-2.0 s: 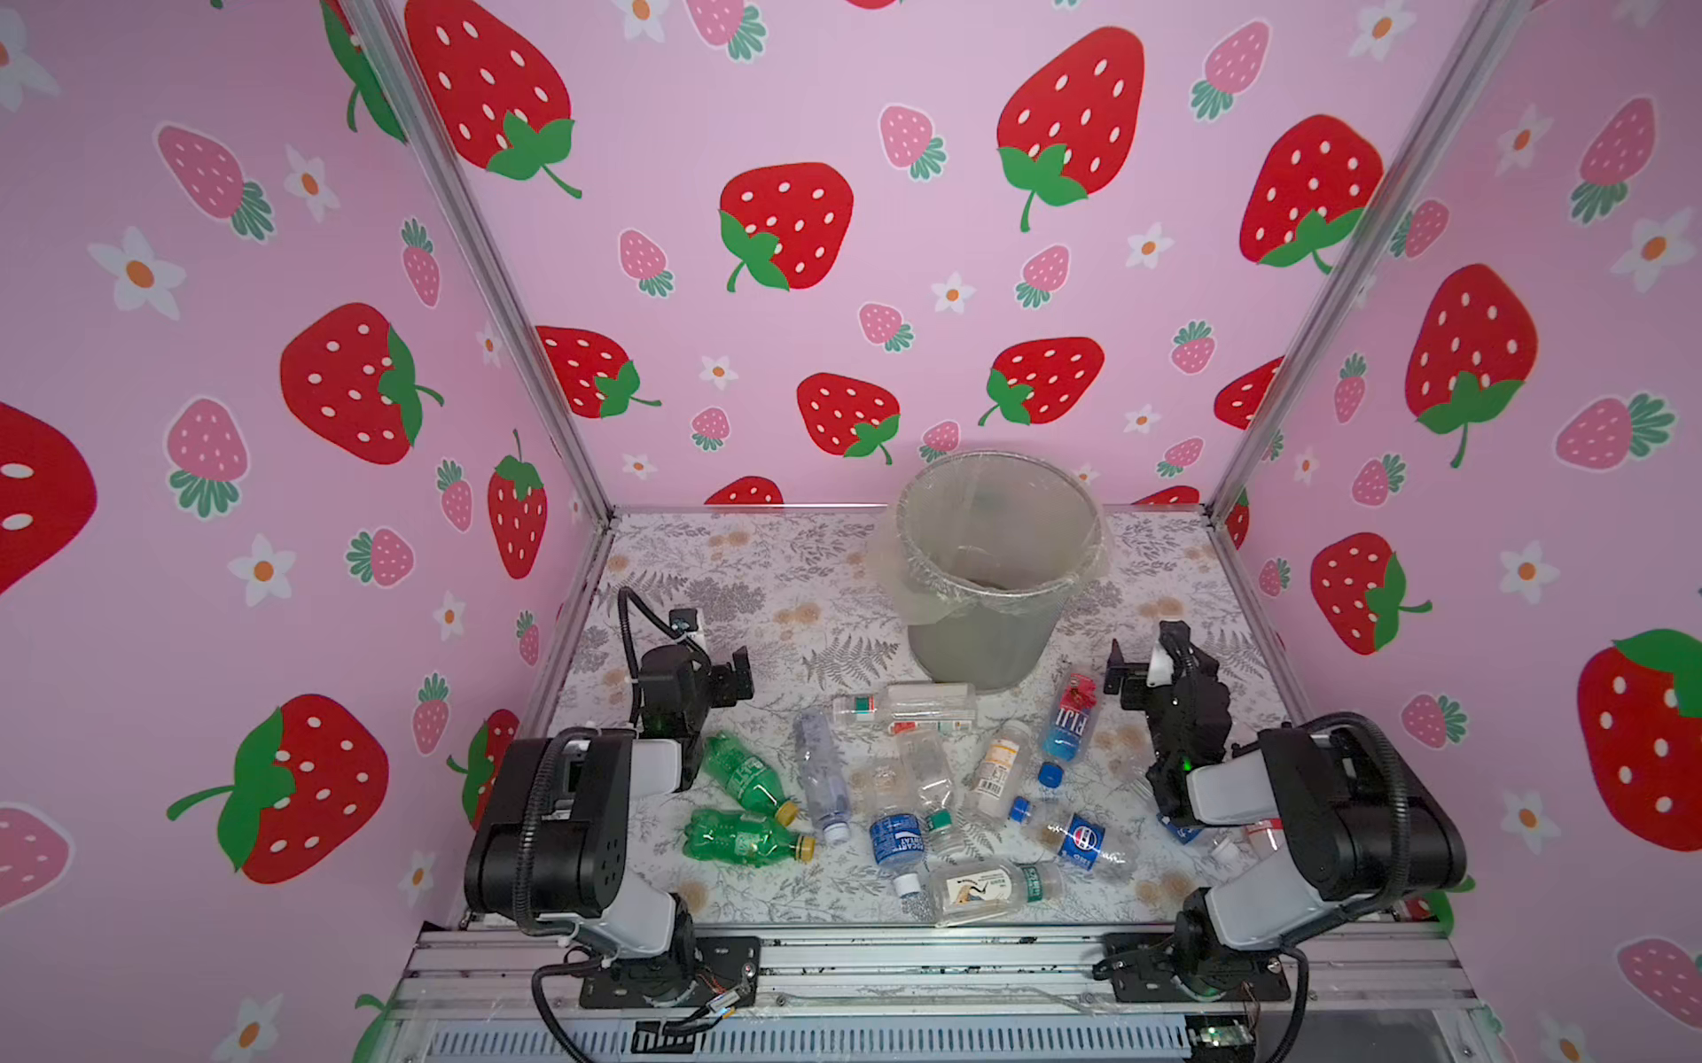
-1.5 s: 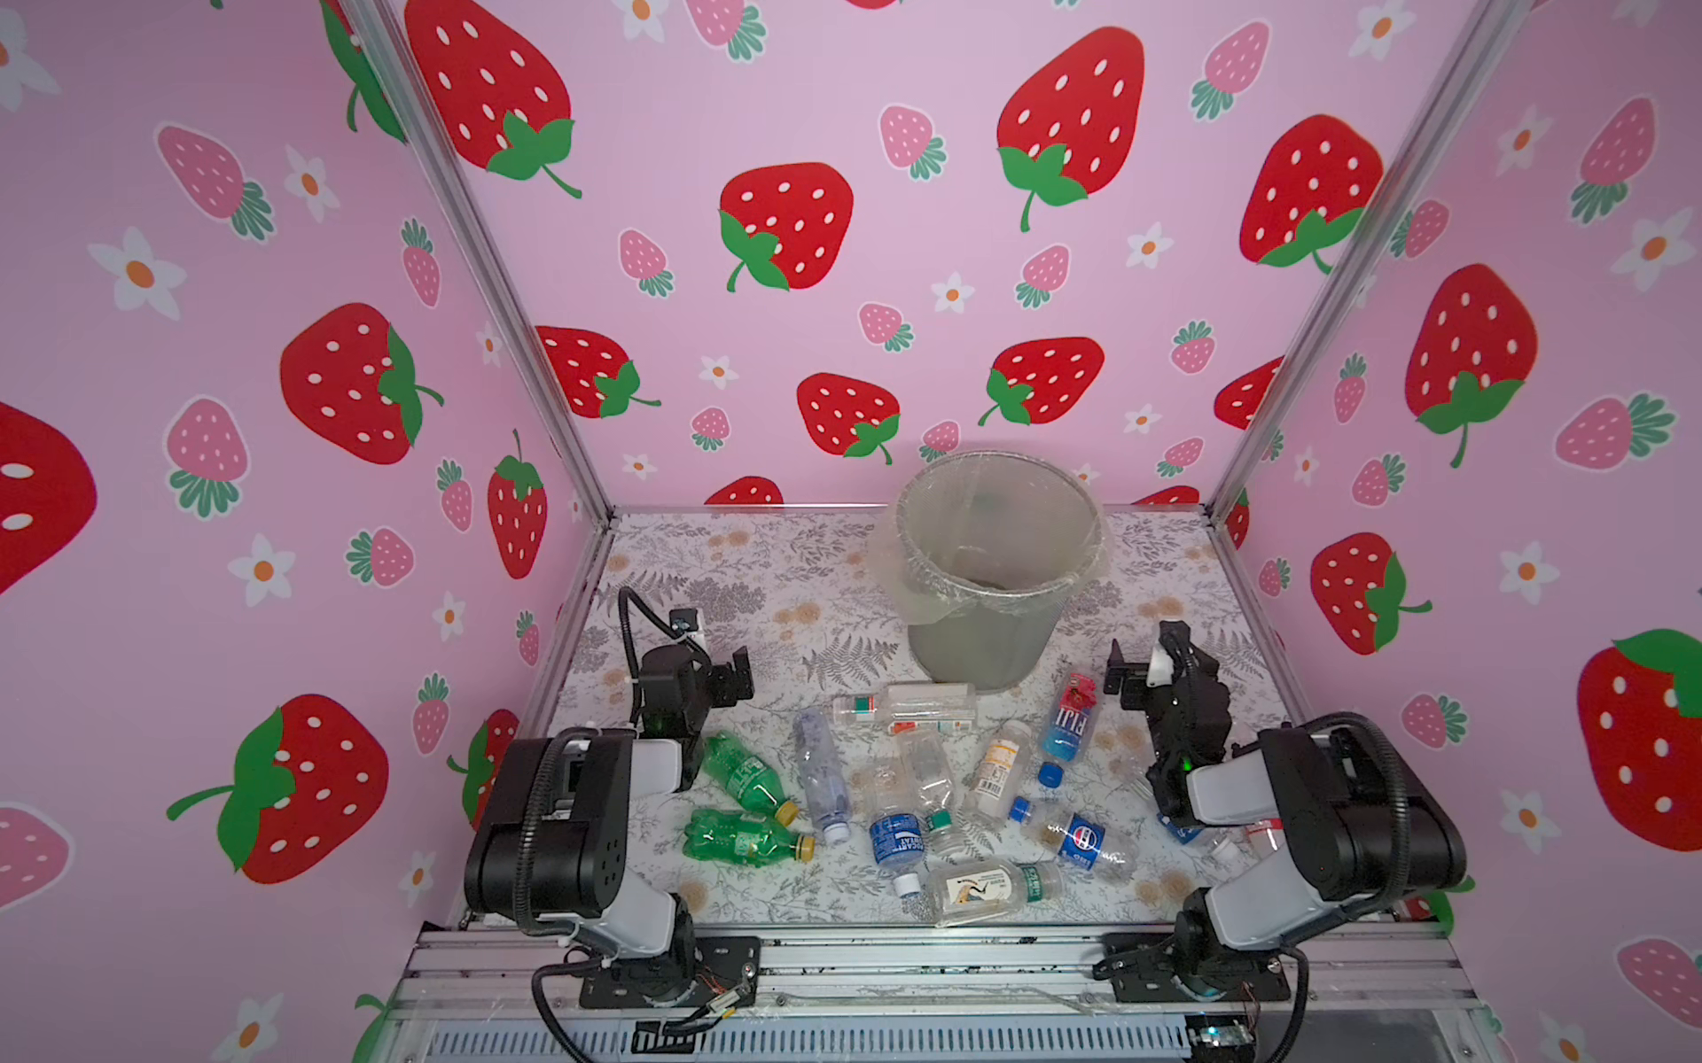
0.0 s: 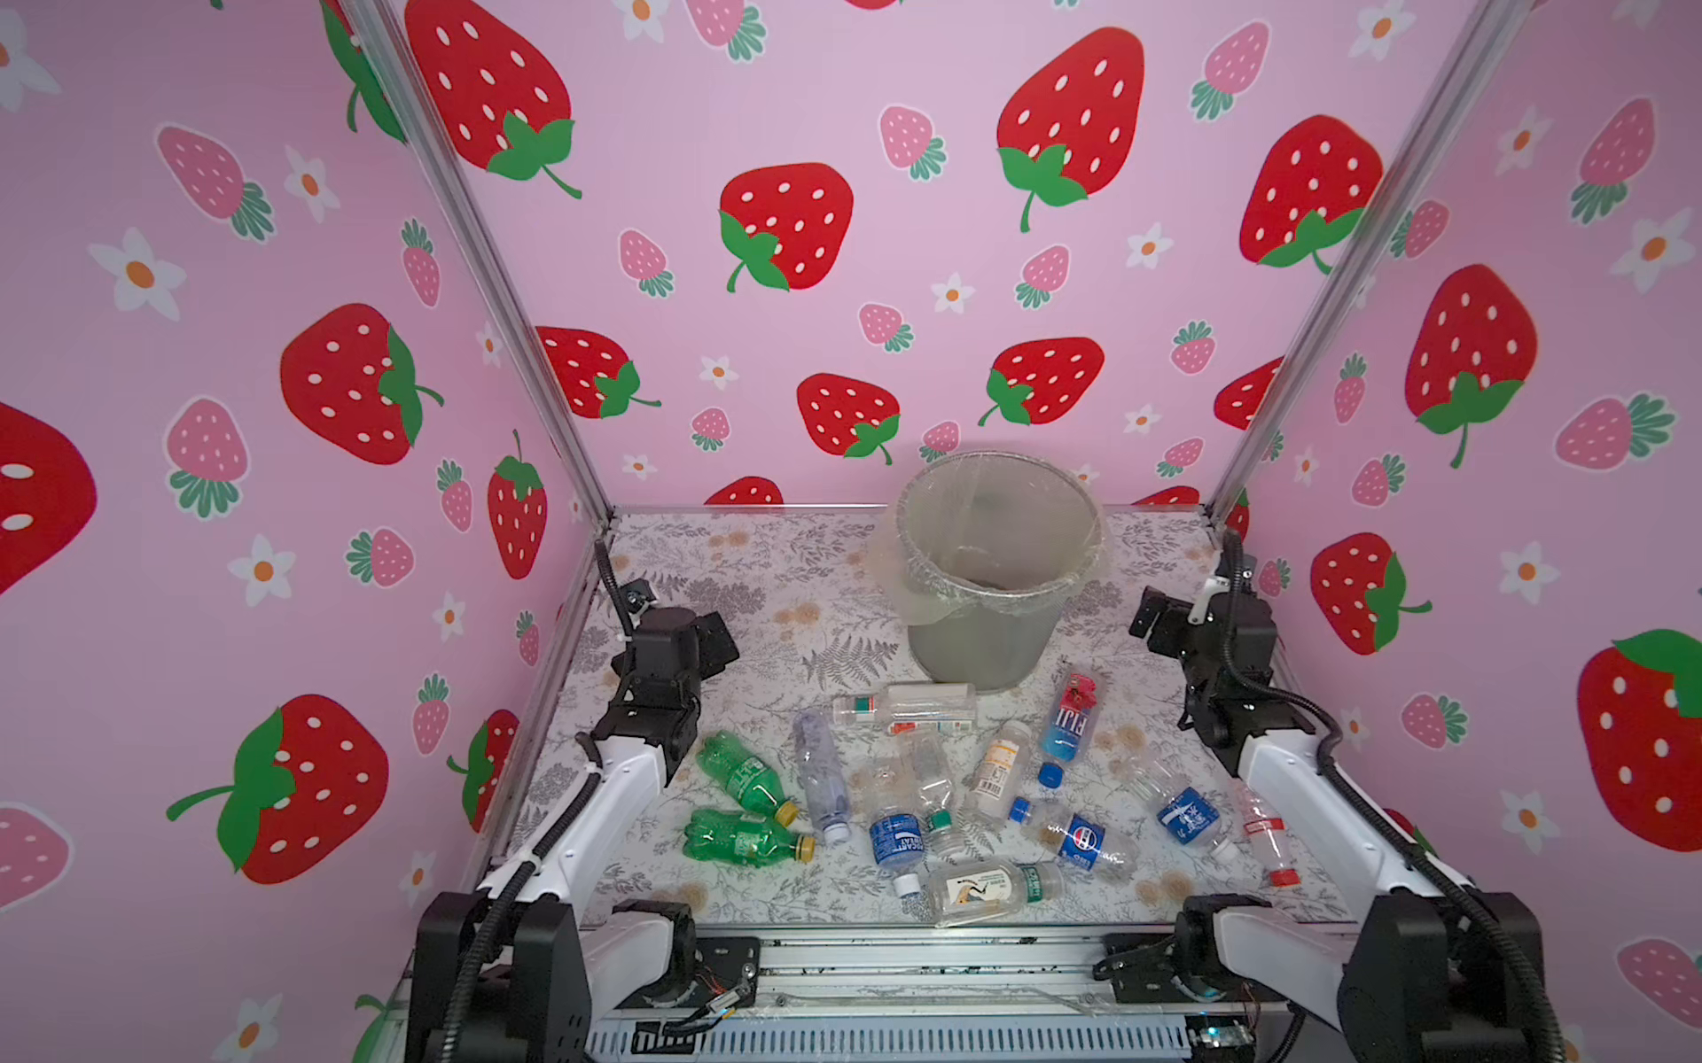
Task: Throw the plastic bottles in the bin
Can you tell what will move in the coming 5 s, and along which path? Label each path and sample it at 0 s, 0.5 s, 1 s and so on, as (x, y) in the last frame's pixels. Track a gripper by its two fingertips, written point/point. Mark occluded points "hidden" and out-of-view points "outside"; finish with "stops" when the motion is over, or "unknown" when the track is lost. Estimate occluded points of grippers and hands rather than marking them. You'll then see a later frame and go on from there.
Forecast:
blue-capped bottle with red and blue label: (1069, 720) (1069, 720) (1069, 720) (1076, 720) (1112, 672) (1133, 667) (1151, 670) (1158, 631) (1124, 491) (960, 555) (963, 582)
robot's left gripper: (649, 649)/(712, 619) (727, 685)/(790, 663) (733, 708)/(796, 685) (732, 722)/(794, 698) (729, 731)/(792, 707) (726, 740)/(790, 716) (725, 740)/(789, 716) (724, 740)/(788, 716) (724, 738)/(788, 714) (722, 741)/(786, 715) (714, 750)/(778, 720)
robot's right gripper: (1147, 591)/(1216, 611) (1088, 673)/(1149, 694) (1055, 705)/(1115, 724) (1061, 703)/(1102, 716) (1093, 646)/(1130, 658) (1156, 650)/(1196, 654) (1153, 669)/(1190, 665) (1152, 645)/(1188, 640) (1098, 450)/(1146, 453) (1100, 488)/(1167, 494) (1115, 586)/(1184, 597)

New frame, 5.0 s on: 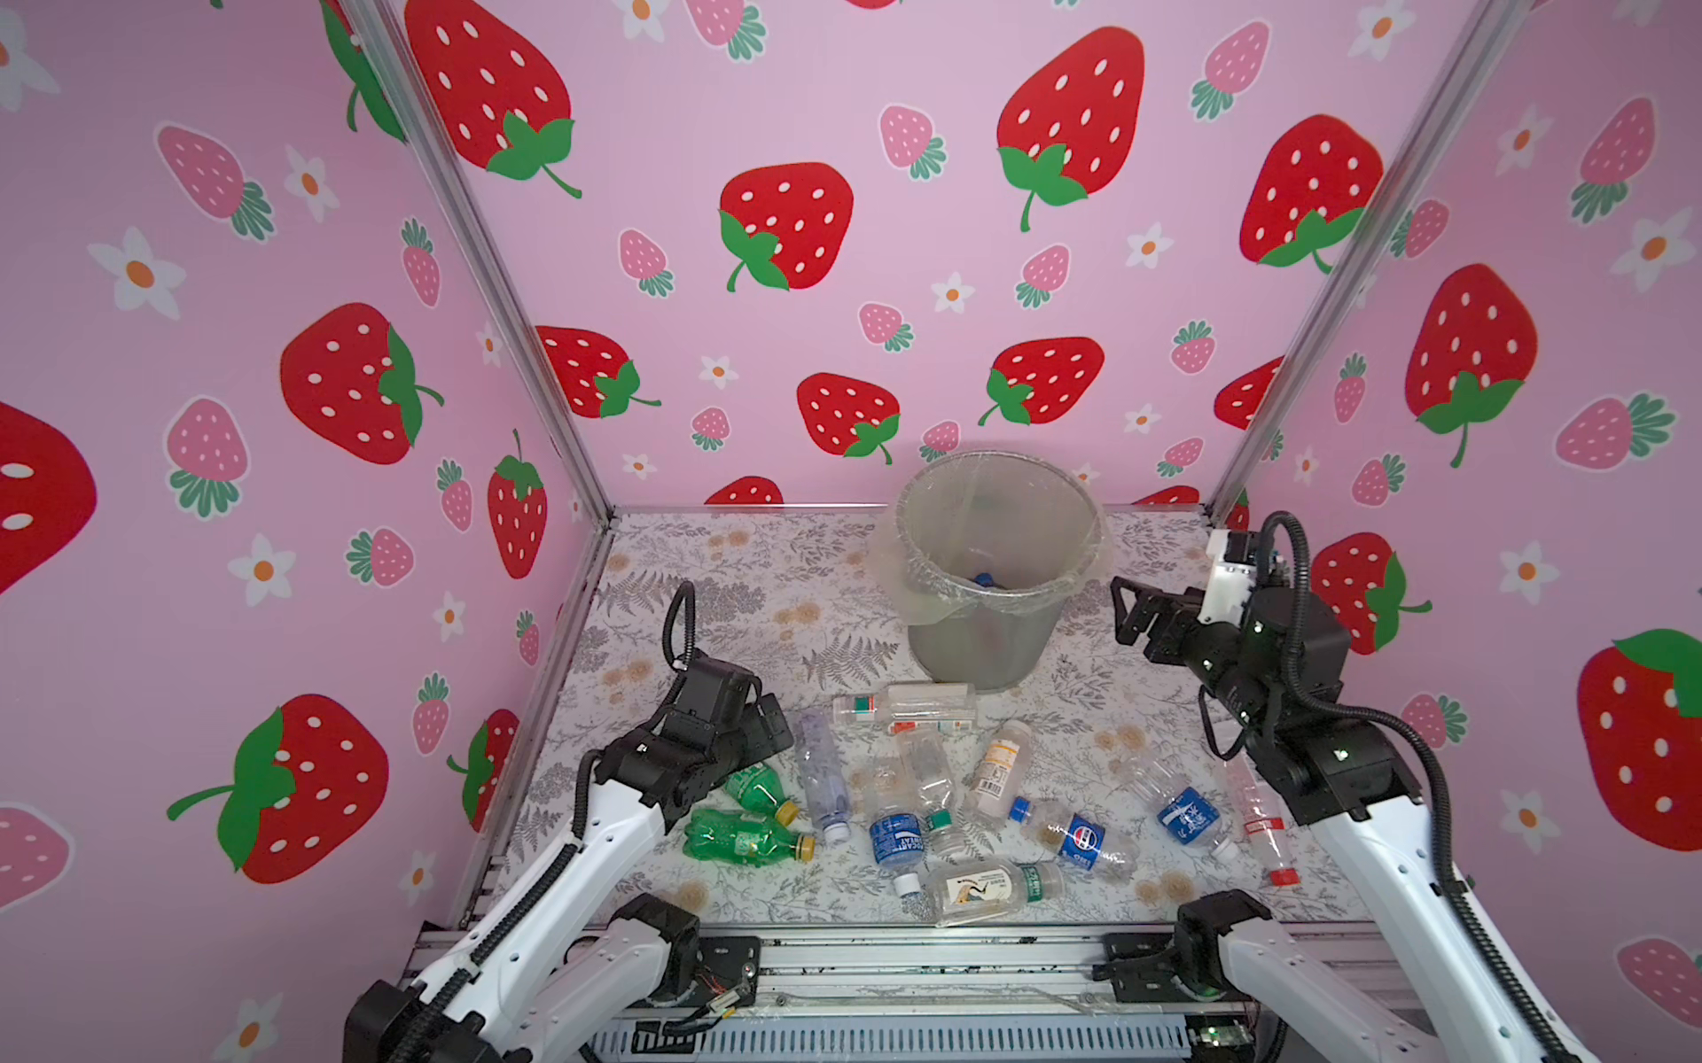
green bottle with yellow cap: (750, 779) (750, 779) (750, 779) (750, 779) (750, 779) (750, 779) (755, 755) (765, 718) (776, 681) (791, 651) (823, 607)
robot's left gripper: (715, 749)/(779, 719) (699, 761)/(764, 725) (703, 767)/(764, 728) (704, 772)/(761, 737) (713, 780)/(757, 752) (720, 771)/(754, 749) (726, 742)/(758, 722) (728, 698)/(760, 680) (760, 663)/(790, 653) (776, 635)/(805, 633) (798, 608)/(825, 610)
robot's right gripper: (1116, 582)/(1184, 593) (1110, 632)/(1178, 641) (1098, 667)/(1163, 672) (1097, 670)/(1161, 675) (1099, 671)/(1163, 675) (1101, 672)/(1164, 677) (1099, 681)/(1161, 689) (1107, 679)/(1170, 691) stops

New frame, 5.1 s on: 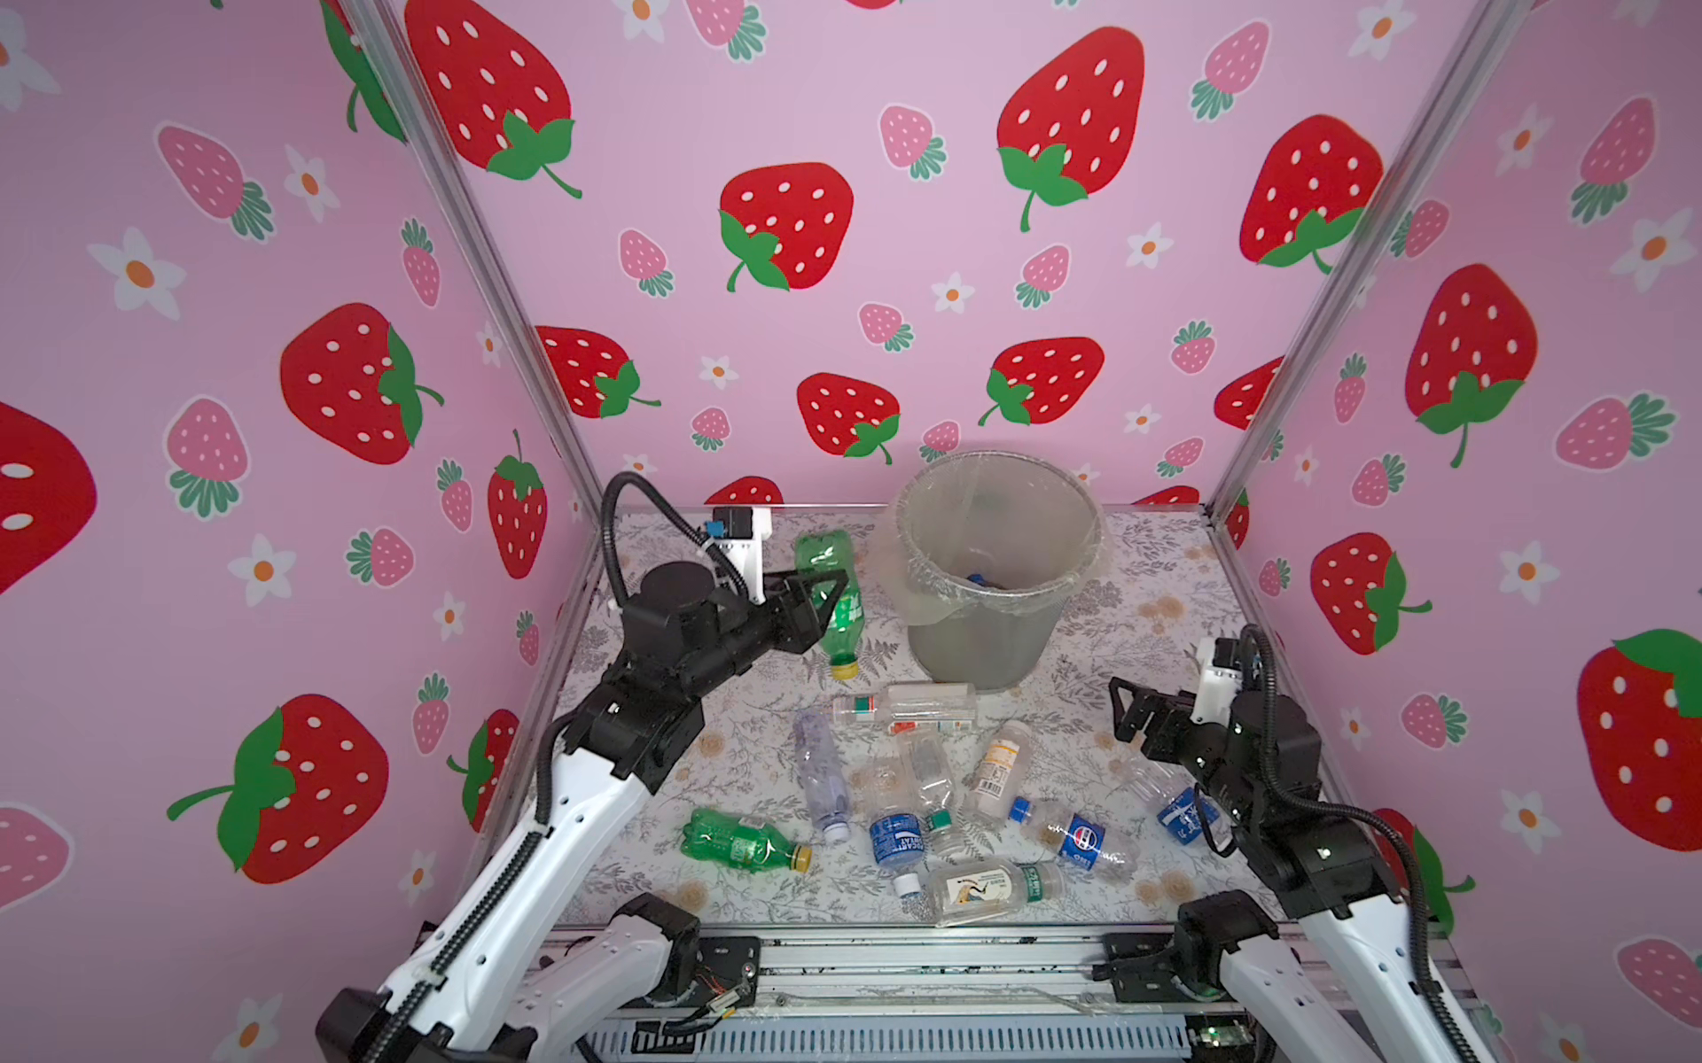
green bottle with yellow cap: (830, 598) (951, 488) (968, 579) hidden hidden hidden hidden hidden hidden hidden hidden
robot's left gripper: (818, 570)/(846, 572) (939, 423)/(1007, 426) (842, 459)/(918, 456) (740, 568)/(811, 555) (716, 638)/(782, 615) (677, 732)/(735, 681) (673, 813)/(721, 747) (696, 855)/(739, 787) (704, 866)/(743, 804) (711, 865)/(736, 824) (708, 834)/(736, 799)

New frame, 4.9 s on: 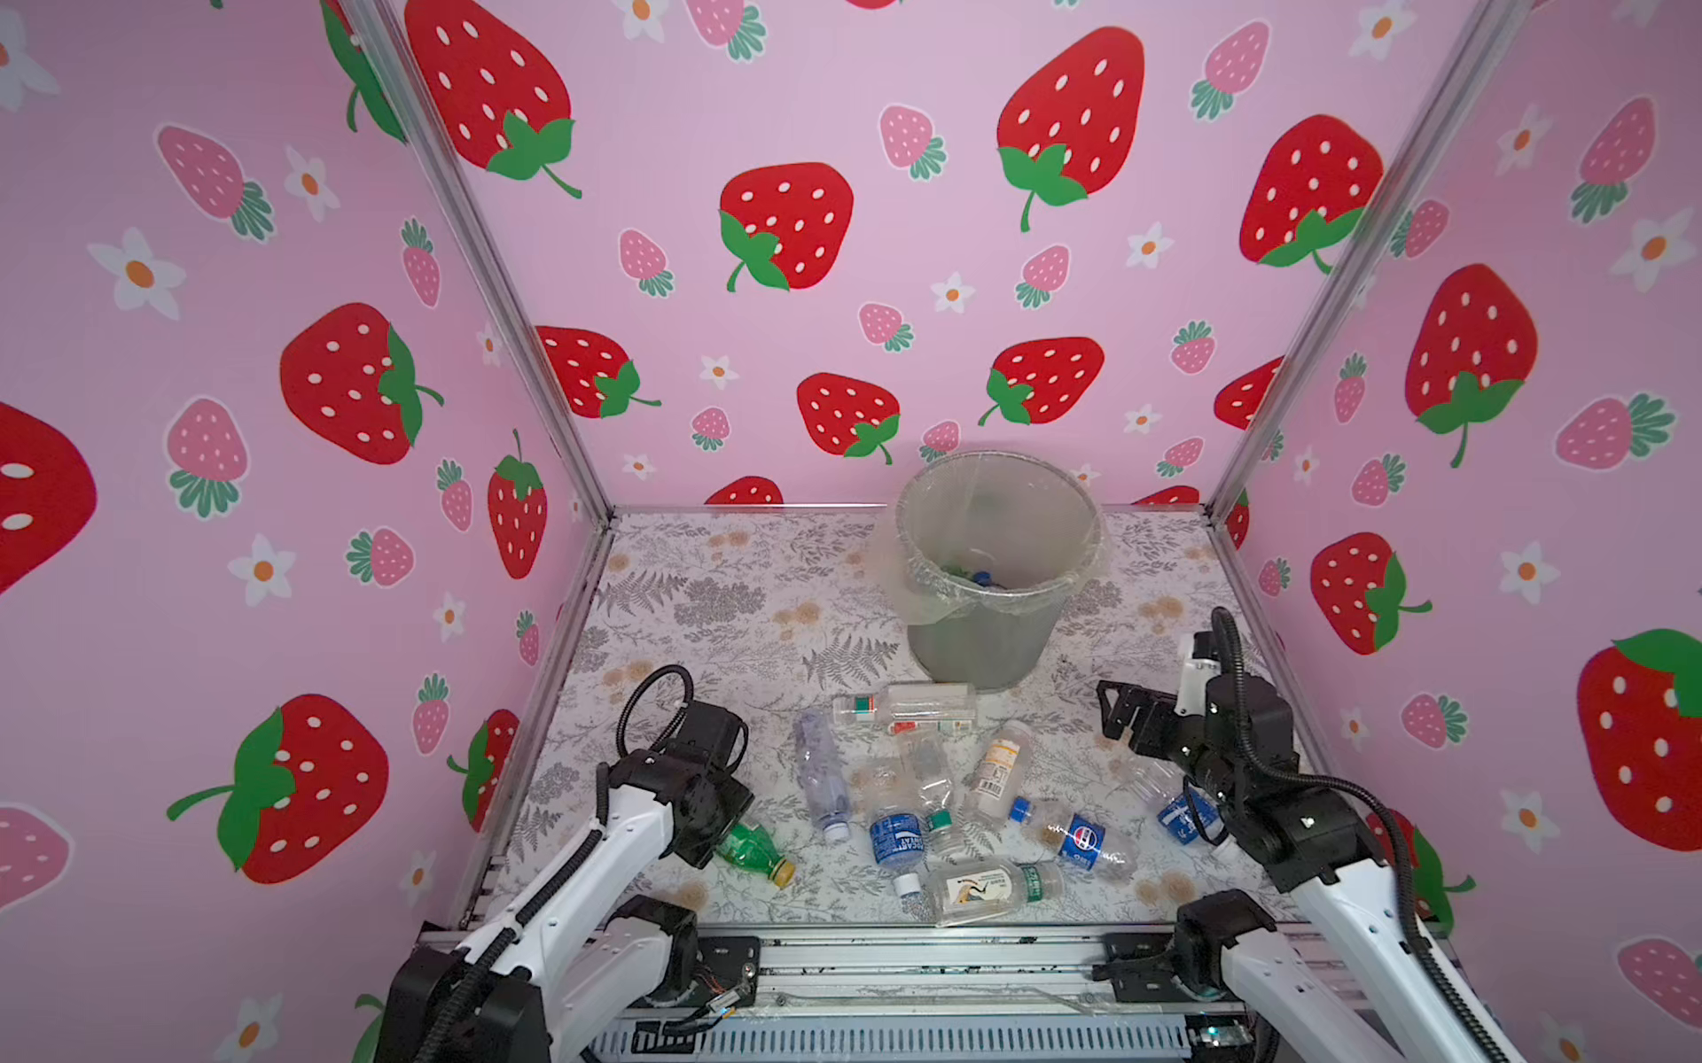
green bottle with yellow cap: (737, 840) (737, 803) (744, 774) (770, 736) (788, 662) (816, 575) (957, 451) (985, 589) (992, 577) stops
robot's left gripper: (707, 843)/(734, 807) (708, 790)/(741, 762) (720, 752)/(756, 731) (759, 709)/(791, 694) (783, 631)/(812, 622) (811, 541)/(837, 533) (944, 415)/(998, 395) (878, 451)/(943, 433) (768, 528)/(841, 516) (696, 617)/(765, 595) (691, 665)/(754, 637)
robot's right gripper: (1101, 685)/(1165, 700) (1102, 686)/(1166, 700) (1101, 687)/(1165, 701) (1098, 689)/(1161, 701) (1097, 688)/(1161, 699) (1102, 686)/(1167, 697) (1105, 685)/(1171, 697) (1106, 684)/(1172, 696) (1098, 685)/(1162, 694) (1072, 688)/(1135, 693) (1041, 706)/(1103, 708)

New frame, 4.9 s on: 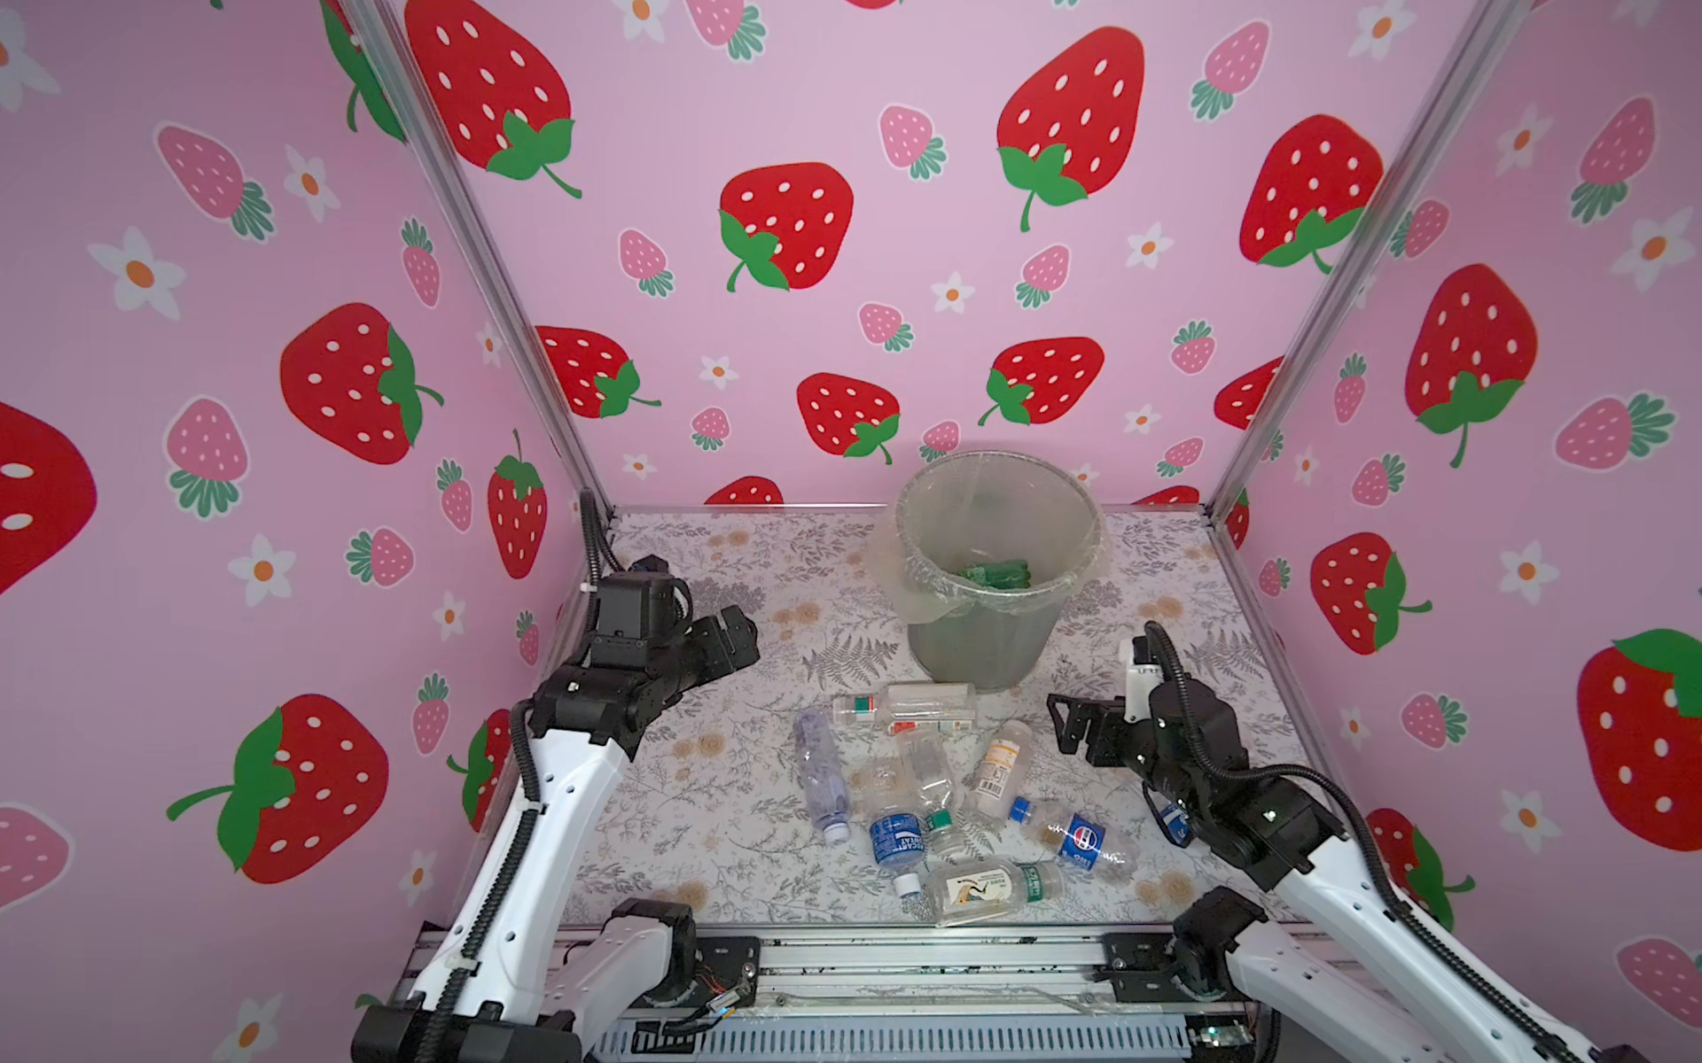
small clear bottle with green cap: (928, 779) (928, 779) (928, 779) (928, 779) (928, 779) (928, 779) (928, 779) (928, 777) (938, 763) (959, 744) (1002, 723)
robot's left gripper: (690, 656)/(754, 629) (680, 680)/(742, 649) (669, 683)/(733, 652) stops
robot's right gripper: (1049, 699)/(1111, 702) (1001, 735)/(1064, 729) (931, 760)/(992, 742) (910, 769)/(965, 750) (904, 780)/(955, 760) (896, 777)/(946, 757) (894, 776)/(940, 757) (899, 774)/(937, 757) (899, 746)/(938, 730) (925, 723)/(964, 708) (986, 720)/(1023, 705)

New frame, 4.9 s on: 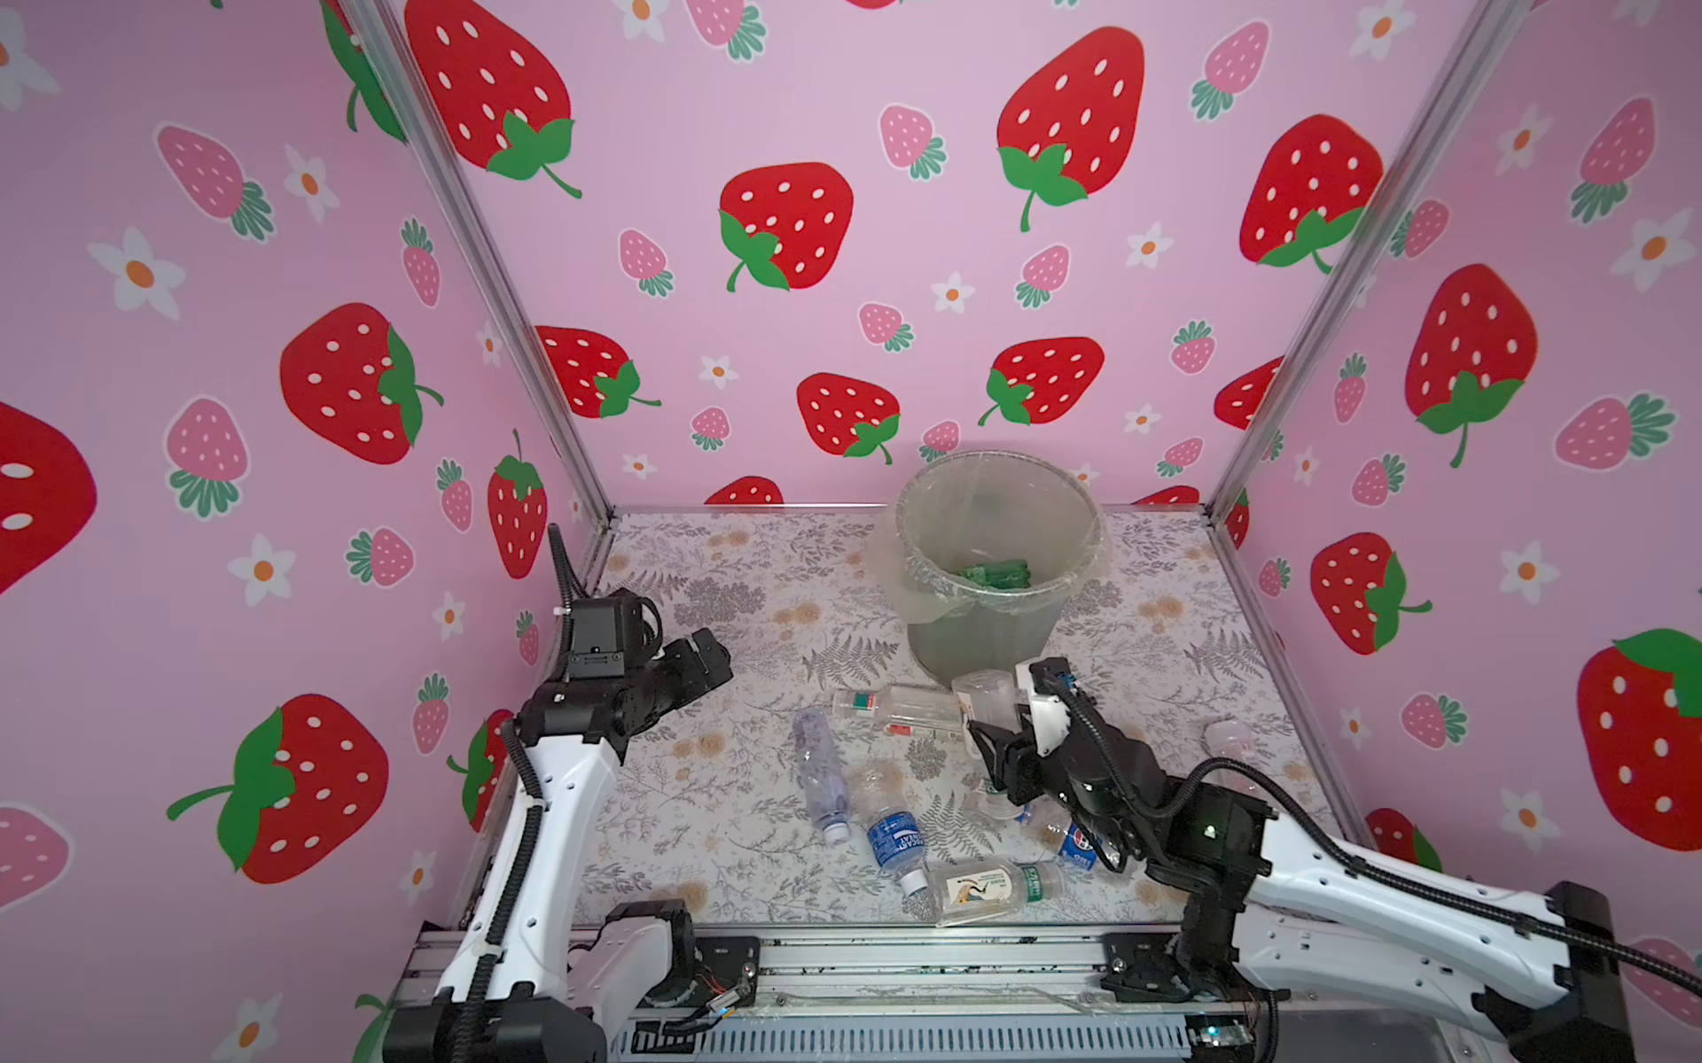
small clear bottle with green cap: (995, 725) (1033, 712) (1069, 702) (1100, 674) (1115, 618) (1067, 493) (1020, 539) (981, 577) stops
robot's left gripper: (666, 689)/(727, 655) (661, 691)/(723, 657) (680, 688)/(737, 654) (684, 686)/(740, 651) (685, 688)/(741, 653) (685, 690)/(741, 655) (686, 693)/(742, 658) (683, 690)/(740, 656) (688, 694)/(744, 659) (718, 712)/(778, 678) (752, 751)/(813, 724)
robot's right gripper: (972, 725)/(1010, 710) (1023, 711)/(1061, 700) (1051, 689)/(1091, 684) (1077, 661)/(1120, 657) (1091, 613)/(1140, 611) (1012, 443)/(1088, 445) (1059, 514)/(1132, 513) (1070, 609)/(1139, 612) (1061, 668)/(1124, 672) (1062, 685)/(1124, 688) (1058, 690)/(1119, 693)

